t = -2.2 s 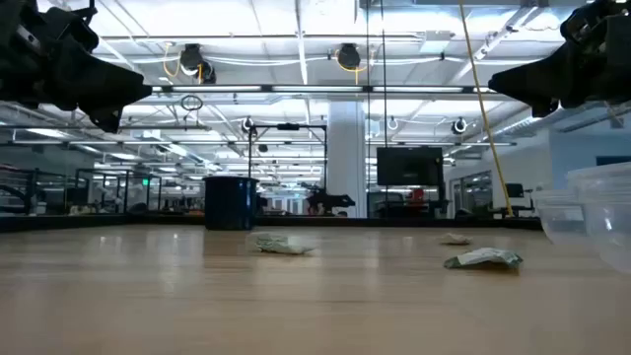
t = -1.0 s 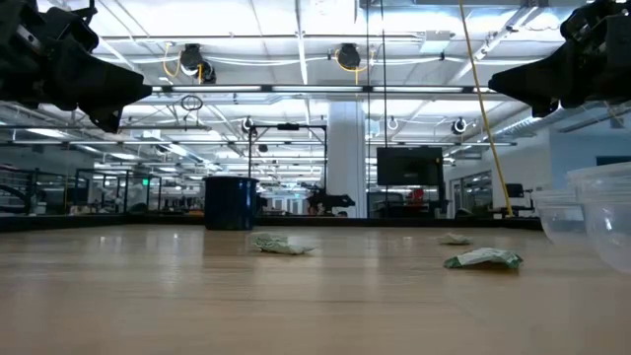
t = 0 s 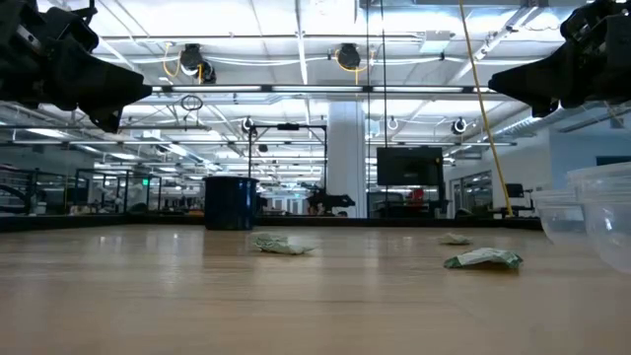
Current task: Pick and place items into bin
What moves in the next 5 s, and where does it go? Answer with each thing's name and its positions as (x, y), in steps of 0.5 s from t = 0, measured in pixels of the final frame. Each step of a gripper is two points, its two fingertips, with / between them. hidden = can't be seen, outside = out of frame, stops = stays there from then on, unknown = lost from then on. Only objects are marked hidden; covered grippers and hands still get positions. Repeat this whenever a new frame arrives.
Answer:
robot's left gripper: (151, 90)/(143, 80) (161, 81)/(156, 74) (159, 56)/(154, 46) (161, 63)/(157, 54) (161, 70)/(158, 60) (162, 72)/(159, 62) (162, 73)/(159, 63) (162, 75)/(159, 65) (162, 79)/(159, 69) (162, 77)/(159, 66) (156, 38)/(152, 26)
robot's right gripper: (500, 93)/(498, 96) (500, 93)/(498, 96) (500, 93)/(498, 96) (501, 54)/(499, 59) outside outside outside outside outside outside outside

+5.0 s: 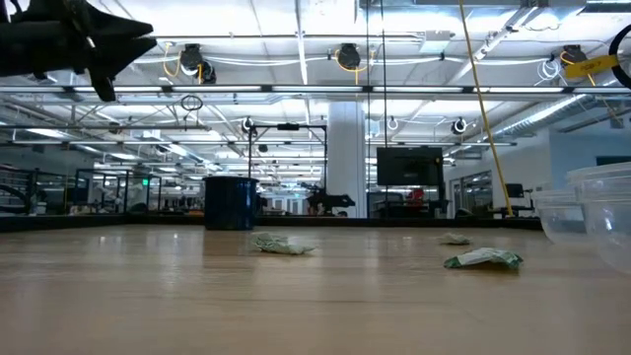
large clear plastic bowl: (613, 217) (613, 217) (613, 217) (604, 216) (590, 214) (584, 213) stops
small clear plastic bowl: (571, 217) (562, 218) (559, 218) (545, 218) (520, 219) (511, 219) stops
robot's left gripper: (156, 38)/(152, 26) (155, 36)/(151, 24) (155, 37)/(151, 25) (157, 42)/(153, 30) (155, 38)/(152, 26) (158, 51)/(156, 39) (173, 69)/(173, 60) (205, 108)/(203, 103) (10, 160)/outside outside outside
robot's right gripper: outside outside outside outside (512, 145)/(512, 145) (503, 181)/(502, 180) (498, 167)/(494, 166) (464, 107)/(463, 111) (470, 121)/(467, 124) (436, 39)/(436, 41) (428, 30)/(431, 31)

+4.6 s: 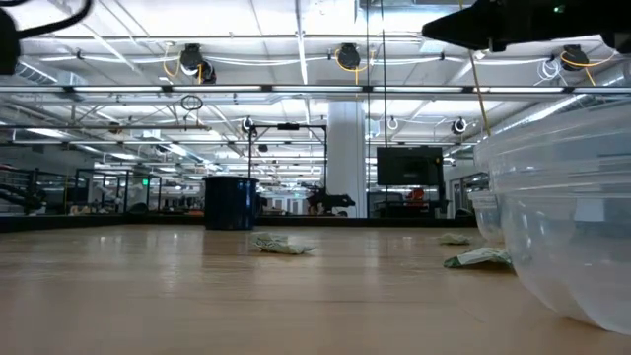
white and green packet: hidden hidden hidden hidden (335, 45) hidden (613, 104) (612, 178) (611, 216) stops
robot's left gripper: outside outside outside (132, 63)/(132, 63) (328, 10)/(328, 10) outside (624, 51)/(624, 51) (590, 107)/(600, 102) outside (154, 58)/(146, 47) outside
robot's right gripper: (433, 36)/(434, 37) (428, 25)/(430, 27) (426, 22)/(428, 24) (425, 45)/(426, 48) (444, 89)/(441, 95) (450, 89)/(446, 95) (440, 63)/(436, 70) (441, 68)/(437, 75) (441, 69)/(438, 76) (446, 81)/(442, 89) (451, 94)/(447, 102)

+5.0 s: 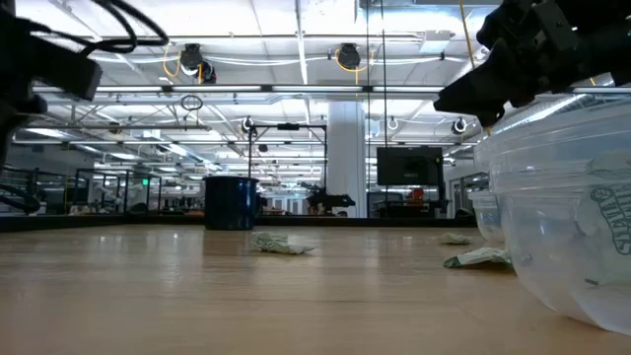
large clear plastic bowl: (584, 213) (584, 213) (584, 213) (584, 213) (584, 213) (584, 213) (584, 213) (578, 213) (570, 213) stops
white and green packet: (611, 217) (611, 217) (611, 217) (611, 217) (611, 217) (611, 217) (608, 217) (588, 217) (562, 217) stops
white and green packet: hidden hidden hidden hidden (205, 8) hidden hidden (618, 216) (617, 228) (611, 260) (607, 279)
robot's left gripper: outside outside outside outside (81, 193)/(80, 193) outside outside (623, 165)/outside outside outside outside
robot's right gripper: (451, 94)/(447, 102) (451, 88)/(447, 96) (450, 84)/(445, 90) (446, 63)/(442, 69) (444, 64)/(441, 70) (443, 72)/(441, 78) (443, 72)/(441, 78) (443, 69)/(440, 75) (446, 60)/(441, 66) (522, 3)/(502, 15) outside

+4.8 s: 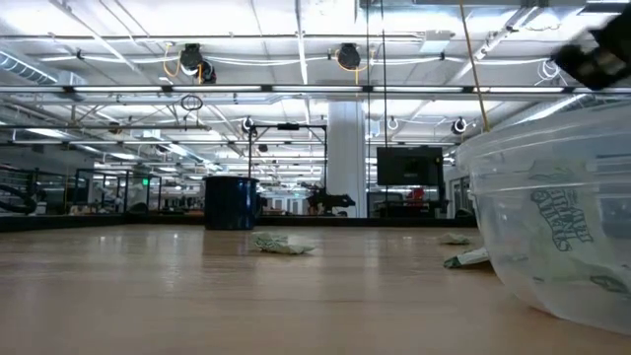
robot's left gripper: outside outside (314, 12)/(314, 8) (311, 16)/(311, 13) (310, 17)/(310, 14) (303, 23)/(301, 21) (280, 32)/(277, 31) (268, 39)/(266, 38) (268, 39)/(266, 38) (254, 48)/(252, 47) (237, 159)/(236, 161)
robot's right gripper: outside outside outside outside outside outside (554, 120)/(554, 120) (535, 163)/(535, 163) (536, 179)/(536, 179) (502, 154)/(500, 156) (490, 131)/(488, 134)

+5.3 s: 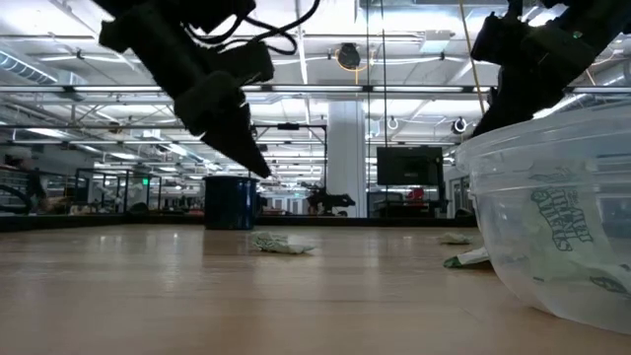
white and green packet: (268, 240) (270, 240) (271, 240) (293, 180) (337, 59) hidden (590, 156) (597, 272) stops
robot's left gripper: (272, 172)/(272, 173) (269, 195)/(270, 196) (273, 231)/(274, 234) (274, 238)/(275, 238) (336, 46)/(336, 46) outside outside (603, 43)/(629, 15) outside outside outside
robot's right gripper: (482, 129)/(480, 132) (465, 116)/(463, 121) (463, 114)/(461, 118) (460, 110)/(458, 115) (465, 118)/(459, 123) (456, 112)/(453, 117) (457, 113)/(454, 119) (464, 111)/(459, 118) (469, 178)/(462, 178) (467, 214)/(460, 211) (471, 223)/(468, 221)

